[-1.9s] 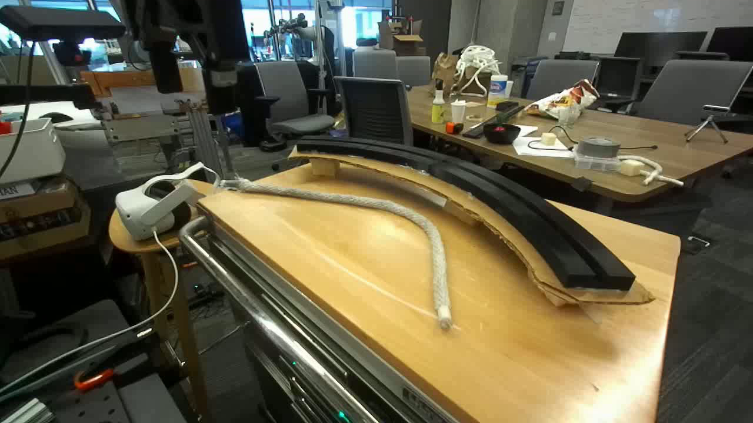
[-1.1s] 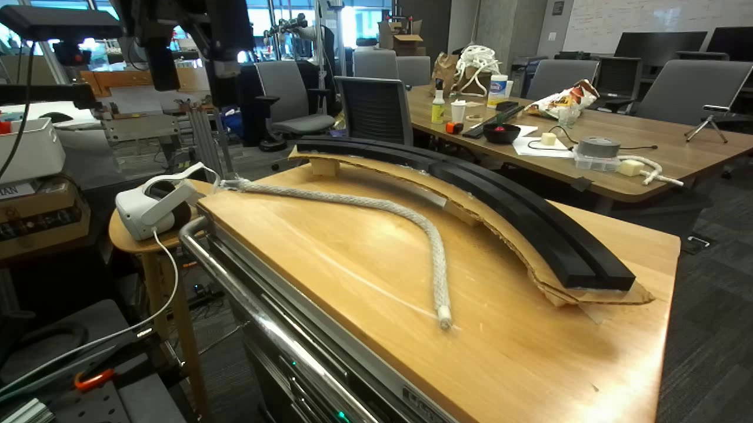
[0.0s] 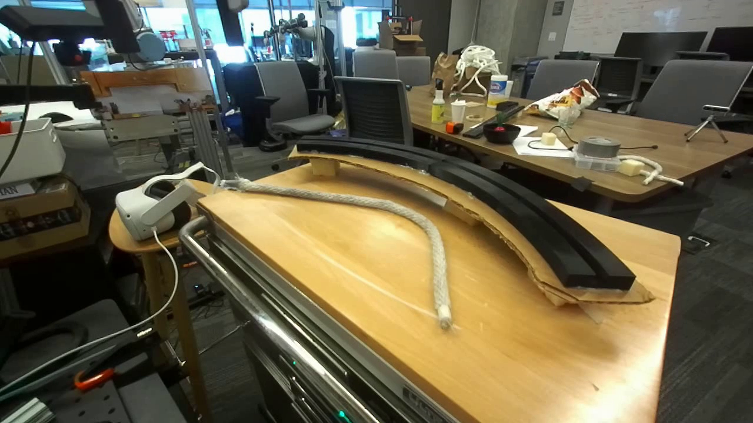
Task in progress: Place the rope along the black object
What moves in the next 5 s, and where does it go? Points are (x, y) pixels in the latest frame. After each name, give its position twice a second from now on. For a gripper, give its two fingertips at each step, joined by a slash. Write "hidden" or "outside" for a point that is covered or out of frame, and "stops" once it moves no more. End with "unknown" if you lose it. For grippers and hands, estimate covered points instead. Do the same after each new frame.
gripper: (236, 46)/(136, 53) (254, 18)/(167, 33) (260, 35)/(181, 48) (288, 85)/(223, 97) (314, 153)/(258, 158) (334, 153)/(280, 168) (339, 144)/(291, 162) (338, 153)/(293, 172) (335, 178)/(297, 194) (349, 196)/(322, 207) (349, 202)/(339, 205)

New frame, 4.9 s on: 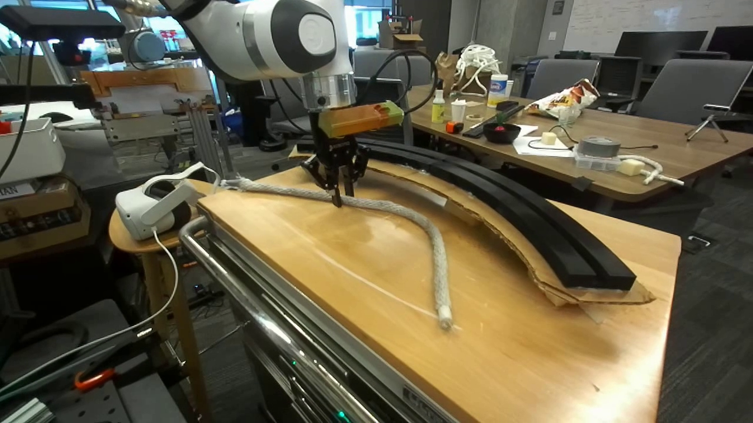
white rope: (384, 206) (390, 205) (396, 179) (408, 165) (426, 160) (423, 169) (419, 182) stops
gripper: (350, 201)/(337, 206) (351, 199)/(345, 201) (364, 158)/(359, 161) (398, 111)/(393, 115) (431, 98)/(426, 100) (428, 128)/(423, 130) (434, 147)/(427, 149) (446, 145)/(420, 151) (431, 110)/(398, 117) (419, 82)/(387, 90) (417, 80)/(389, 101)

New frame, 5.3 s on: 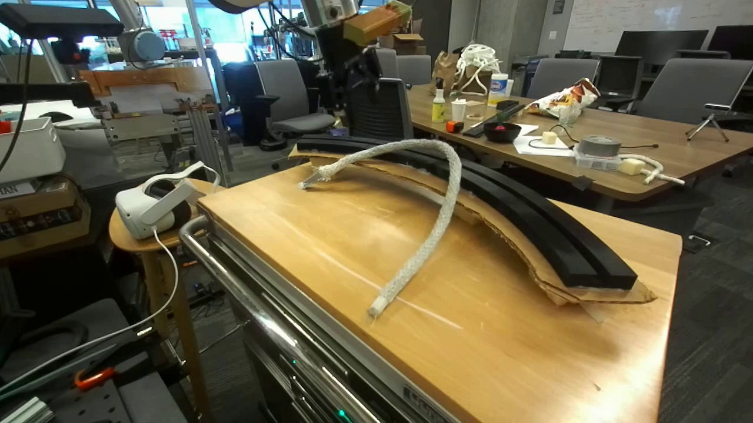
white rope: (418, 186) (417, 188) (416, 190) (414, 196) (411, 196) (406, 193) (402, 181) (396, 154) stops
gripper: (375, 106)/(351, 127) (367, 127)/(346, 146) (382, 156)/(377, 171) (389, 161)/(390, 165) (387, 164)/(388, 166) (377, 158)/(378, 160) (377, 137)/(377, 140) (378, 104)/(377, 107) (379, 99)/(378, 101) (380, 109)/(378, 110) (387, 103)/(385, 104)

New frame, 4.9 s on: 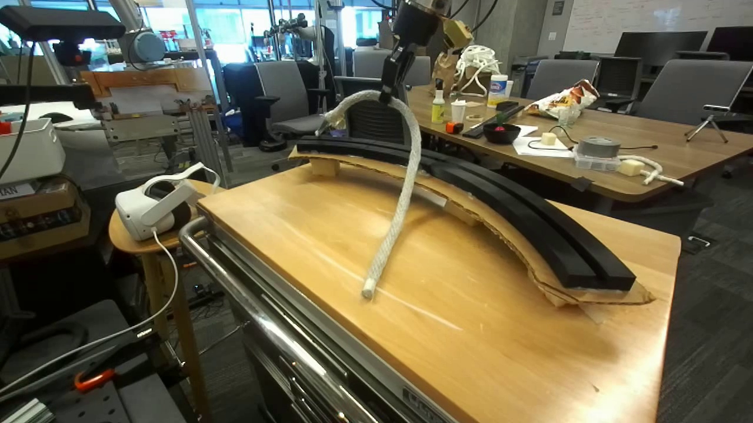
white rope: (395, 149) (392, 154) (387, 160) (387, 167) (386, 177) (385, 183) stops
gripper: (386, 104)/(384, 105) (383, 108)/(381, 108) (372, 120)/(370, 120) (381, 123)/(379, 124) (397, 122)/(384, 123) (401, 125)/(386, 124) (397, 138)/(388, 138) (409, 137)/(382, 138) (404, 133)/(382, 133) (396, 139)/(384, 140) (391, 142)/(389, 142)

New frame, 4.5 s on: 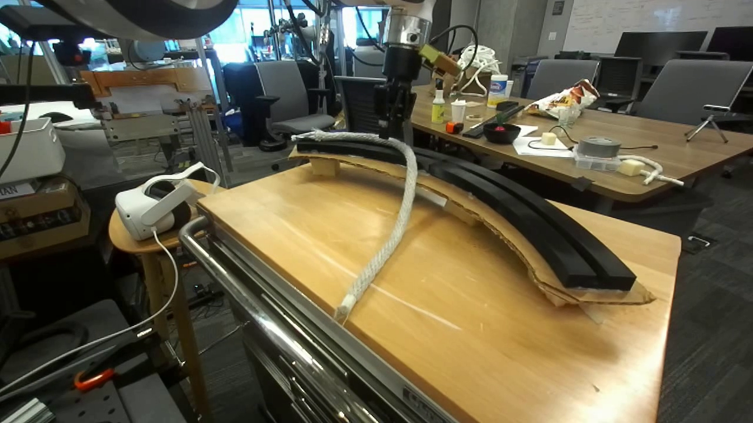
white rope: (385, 183) (386, 184) (387, 185) (387, 186) (388, 186) (390, 185) (393, 183) (391, 189) (389, 196) (386, 201) (384, 202)
gripper: (396, 140)/(384, 140) (391, 142)/(389, 142) (394, 143)/(391, 143) (396, 145)/(393, 145) (396, 145)/(394, 145) (397, 146)/(395, 146) (400, 150)/(399, 151) (401, 154)/(399, 155) (396, 149)/(387, 154) (387, 150)/(361, 163) (381, 128)/(340, 142)

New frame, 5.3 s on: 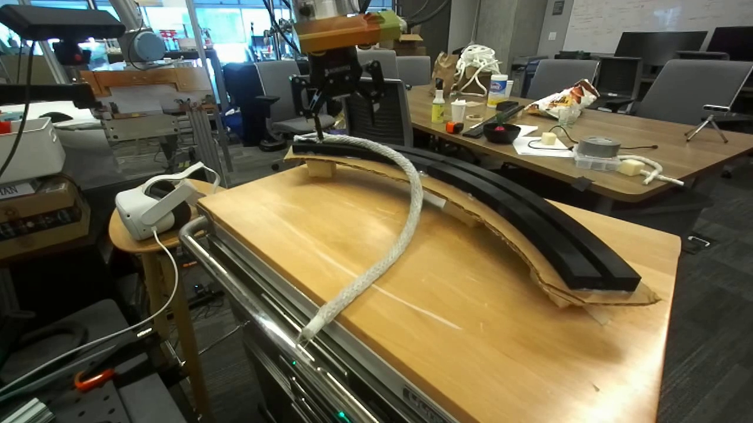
gripper: (370, 127)/(324, 139) (369, 129)/(321, 141) (352, 145)/(300, 160) (317, 187)/(266, 196) (342, 185)/(285, 198) (349, 199)/(290, 207) (377, 240)/(314, 239) (386, 280)/(320, 269) (378, 304)/(322, 289) (357, 308)/(338, 303) (381, 284)/(373, 283)

